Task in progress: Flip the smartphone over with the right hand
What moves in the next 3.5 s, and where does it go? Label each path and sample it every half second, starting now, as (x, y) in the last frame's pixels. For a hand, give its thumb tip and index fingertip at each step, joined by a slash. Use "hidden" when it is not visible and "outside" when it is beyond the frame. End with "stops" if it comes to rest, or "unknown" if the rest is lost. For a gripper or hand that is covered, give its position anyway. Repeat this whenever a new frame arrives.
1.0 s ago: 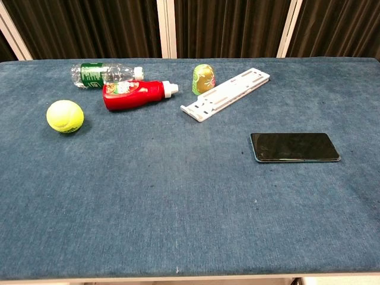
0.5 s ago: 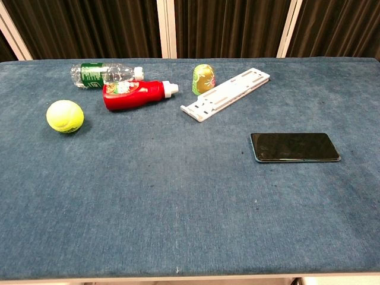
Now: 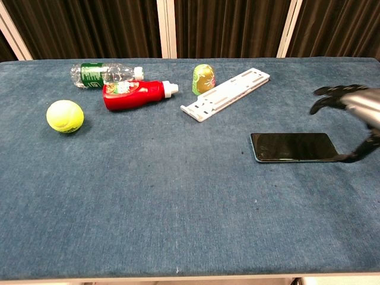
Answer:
teal smartphone: (294, 147) (293, 146) (289, 142) (292, 137) (295, 130) (295, 122) (292, 125) (291, 126)
right robot hand: (330, 159)/(311, 113) (309, 163)/(288, 124) (299, 157)/(281, 128) (304, 149)/(284, 129) (309, 132)/(288, 123) (305, 113)/(287, 106) (312, 92)/(291, 86) outside

